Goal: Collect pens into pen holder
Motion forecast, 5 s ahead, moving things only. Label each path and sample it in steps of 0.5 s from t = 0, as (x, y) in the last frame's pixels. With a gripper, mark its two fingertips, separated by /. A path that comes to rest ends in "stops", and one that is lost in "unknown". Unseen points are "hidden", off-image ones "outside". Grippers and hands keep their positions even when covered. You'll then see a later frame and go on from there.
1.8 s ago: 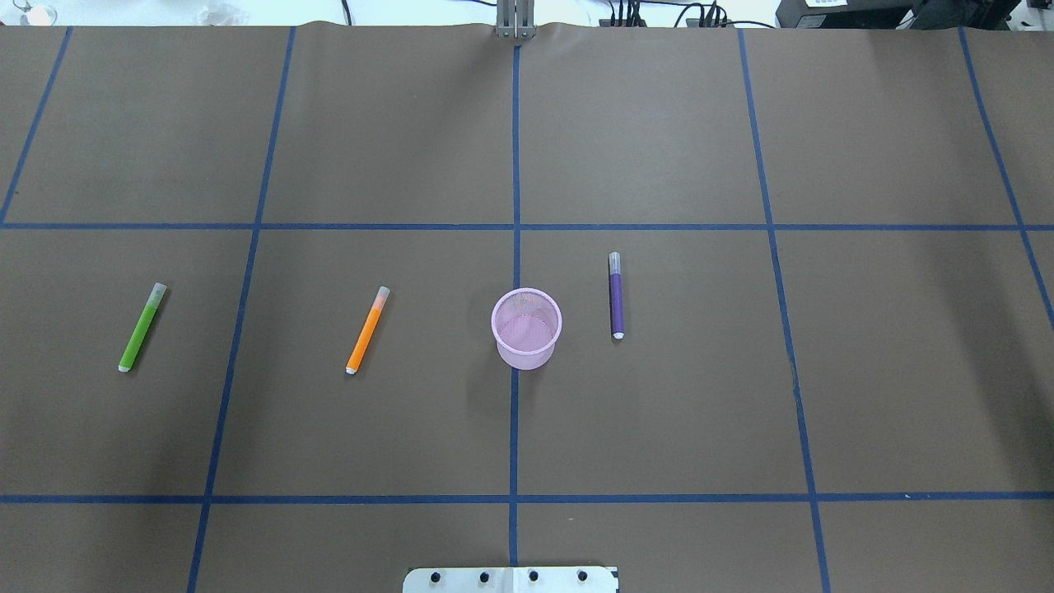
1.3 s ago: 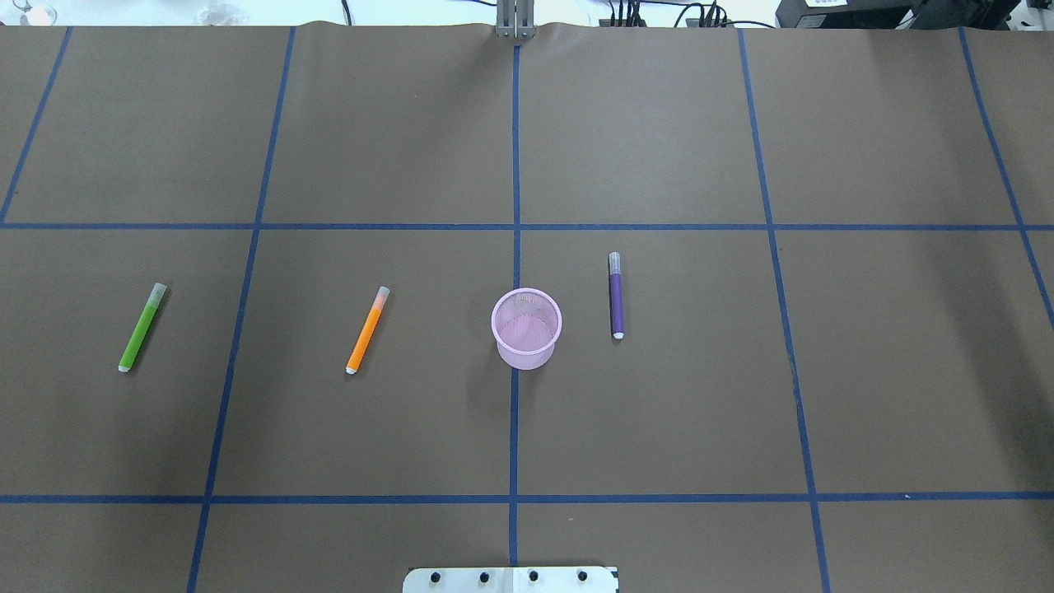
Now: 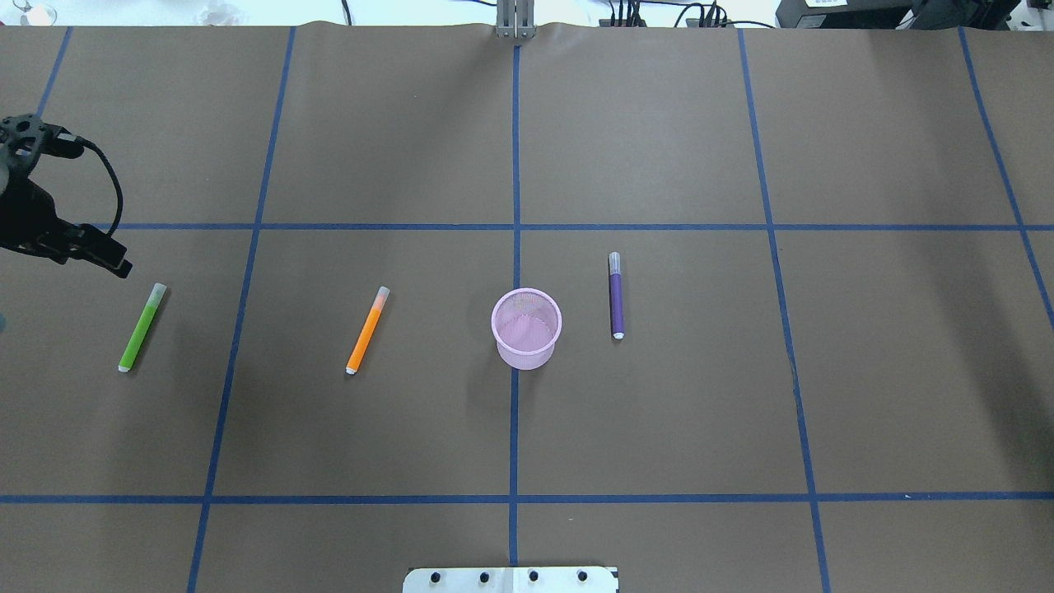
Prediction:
green pen: (142, 328) (142, 328) (142, 328) (142, 328) (142, 328) (142, 328) (142, 328) (142, 328) (140, 326) (146, 320) (151, 290)
robot's left gripper: (67, 259)/(124, 273) (108, 273)/(162, 286) (120, 279)/(171, 292) (134, 283)/(170, 292) (141, 288)/(170, 296) (144, 290)/(171, 298) (146, 292)/(170, 298) (149, 294)/(171, 300) (155, 297)/(167, 300) (163, 289)/(172, 292) (163, 232)/(173, 235)

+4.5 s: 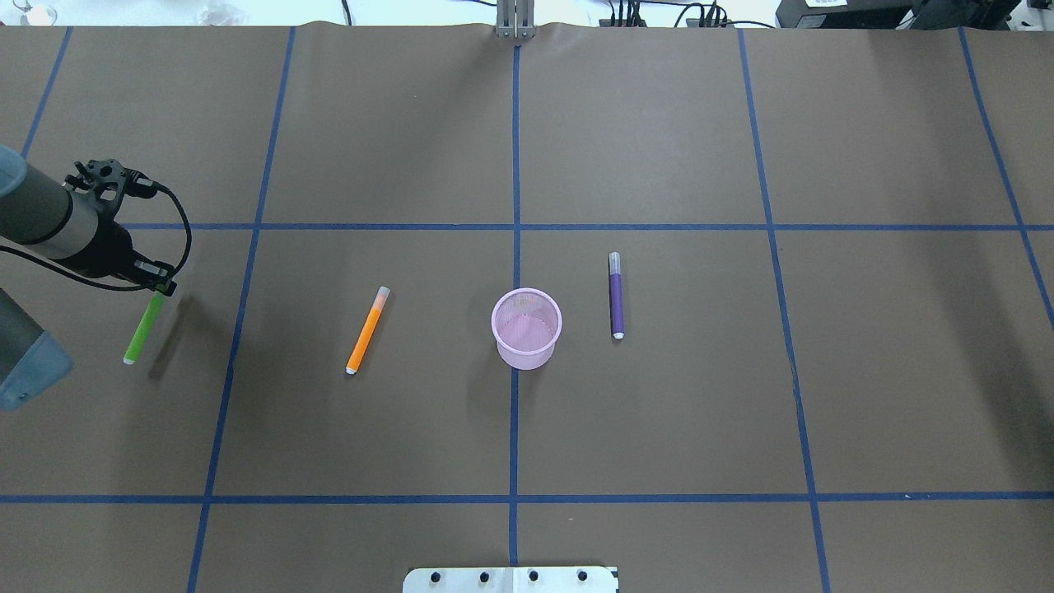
green pen: (147, 320) (152, 289) (157, 258) (161, 240) (164, 238) (167, 235) (172, 231) (184, 222) (202, 209) (221, 196) (239, 183)
robot's left gripper: (163, 286)/(173, 289) (163, 229)/(173, 232) (169, 207)/(179, 210) (174, 202)/(184, 205) (177, 201)/(187, 204) (179, 199)/(189, 202) (182, 197)/(192, 199) (205, 176)/(215, 178) (229, 157)/(239, 158) (236, 152)/(247, 153) (240, 149)/(251, 150)

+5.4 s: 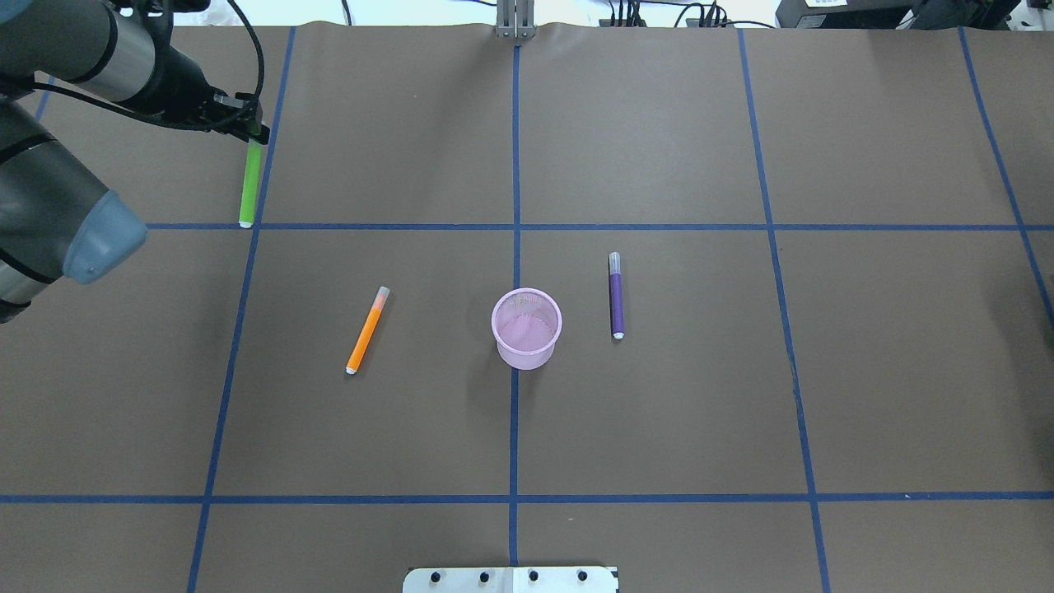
green pen: (252, 175) (352, 165) (464, 199) (508, 250) (523, 284) (528, 304) (529, 314) stops
yellow pen: hidden hidden (1051, 211) (1051, 184) (1051, 164) (1051, 150) (1036, 130) (998, 110) (904, 111) (800, 143) (740, 145)
robot's left gripper: (258, 137)/(269, 137) (346, 113)/(358, 113) (463, 152)/(476, 152) (508, 214)/(520, 214) (516, 243)/(527, 244) (513, 254)/(535, 256) (492, 244)/(557, 251) (436, 218)/(498, 222) (375, 241)/(433, 246) (347, 270)/(405, 280) (347, 279)/(400, 292)
robot's right gripper: outside outside (1049, 230)/outside (1051, 197)/outside (1049, 180)/outside (1048, 168)/outside (1035, 121)/(1044, 119) (991, 88)/(1000, 86) (893, 93)/(902, 91) (786, 127)/(795, 123) (730, 127)/(739, 123)

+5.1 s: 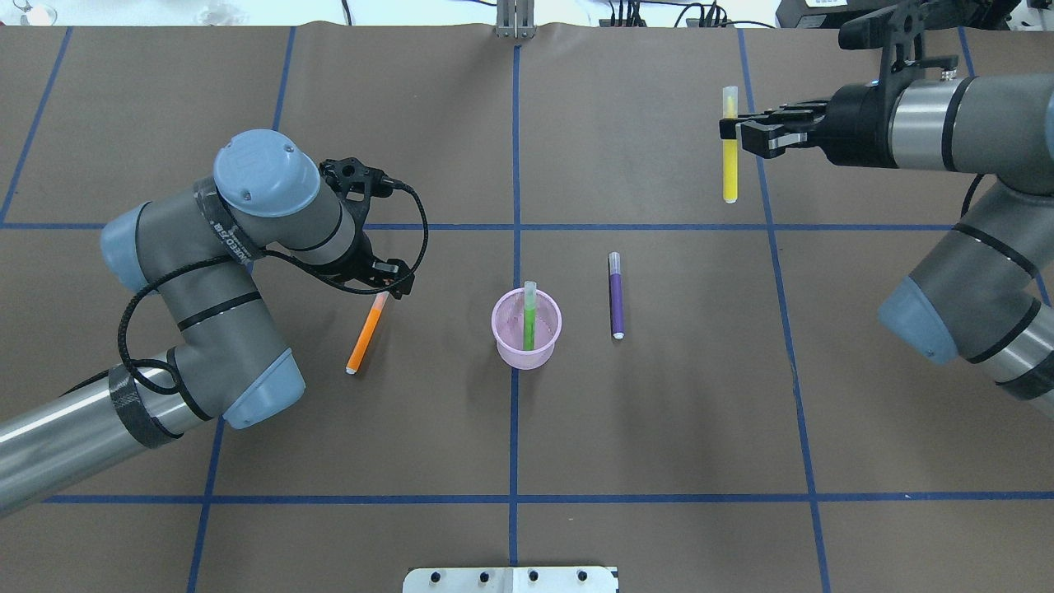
yellow pen: (730, 145) (704, 160) (684, 169) (666, 176) (647, 185) (630, 192) (619, 197) stops
robot's left gripper: (348, 281)/(400, 293) (358, 290)/(405, 302) (363, 300)/(403, 311) (365, 302)/(398, 312) (365, 303)/(395, 312) (366, 305)/(393, 313) (366, 307)/(391, 314) (369, 310)/(390, 316) stops
robot's right gripper: (720, 129)/(729, 125) (693, 145)/(702, 140) (673, 155)/(682, 150) (659, 157)/(668, 153) (636, 170)/(645, 166) (615, 179)/(624, 174) (607, 183)/(616, 178) stops

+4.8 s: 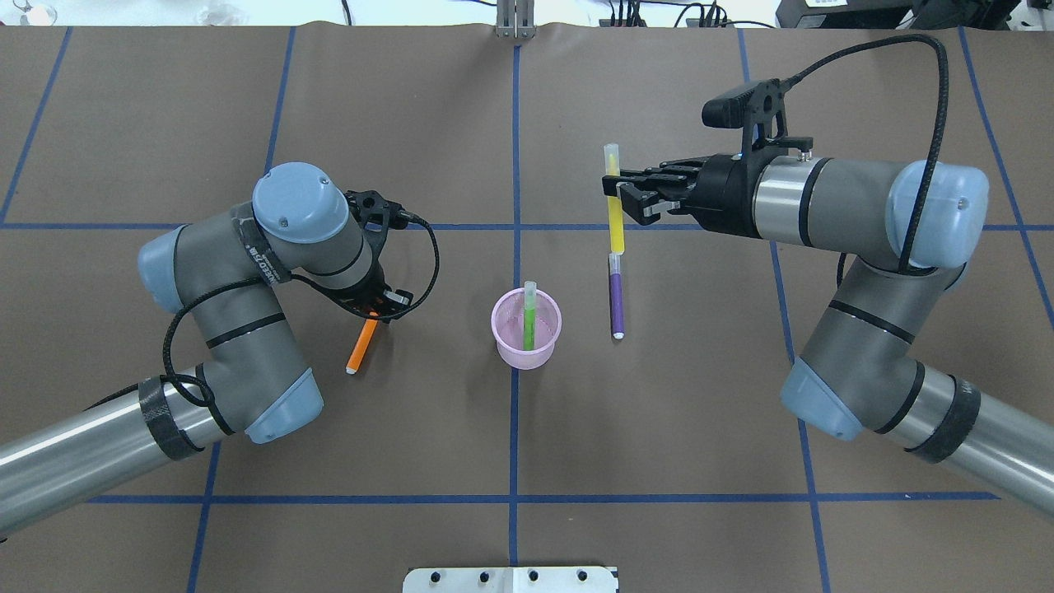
orange pen: (367, 329) (372, 334) (375, 312) (359, 261) (344, 231) (339, 223) (342, 211) (351, 178) (368, 148) (380, 135) (440, 183)
yellow pen: (614, 199) (614, 199) (608, 196) (557, 211) (519, 243) (509, 272) (519, 309) (525, 318) stops
robot's left gripper: (372, 313)/(391, 319) (379, 316)/(389, 319) (382, 294)/(393, 297) (366, 240)/(377, 243) (347, 203)/(359, 205) (345, 199)/(356, 202) (346, 191)/(357, 193) (357, 145)/(369, 147) (371, 114)/(383, 114) (378, 103)/(391, 103) (425, 125)/(437, 125)
robot's right gripper: (603, 185)/(612, 180) (603, 184)/(612, 180) (598, 181)/(607, 176) (550, 193)/(561, 188) (504, 231)/(515, 226) (496, 261)/(507, 255) (486, 282)/(523, 263) (524, 269)/(583, 245) (616, 237)/(679, 233) (622, 249)/(682, 257) (603, 258)/(662, 267)

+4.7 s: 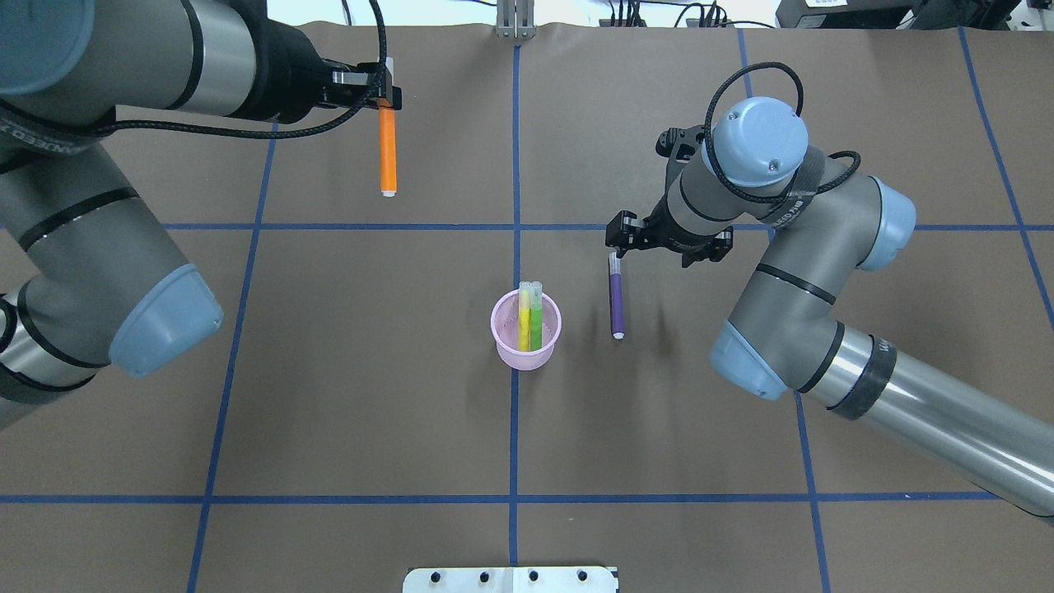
orange pen: (387, 130) (467, 210) (518, 270) (522, 278) (525, 270) (524, 255) (513, 252) (511, 269) (513, 291) (514, 313) (516, 316)
robot's left gripper: (388, 100)/(400, 100) (453, 153)/(465, 152) (517, 252)/(529, 253) (521, 252)/(533, 255) (520, 243)/(531, 247) (523, 230)/(534, 233) (509, 224)/(520, 227) (509, 238)/(519, 241) (513, 252)/(523, 255) (505, 257)/(533, 264) (488, 257)/(542, 271)
robot's right gripper: (618, 254)/(678, 262) (602, 262)/(660, 270) (602, 269)/(659, 277) (599, 270)/(657, 279) (593, 280)/(651, 287) (590, 282)/(647, 290) (589, 284)/(646, 291) (589, 285)/(646, 292) (589, 285)/(646, 292) (587, 290)/(644, 296) (591, 292)/(640, 298)

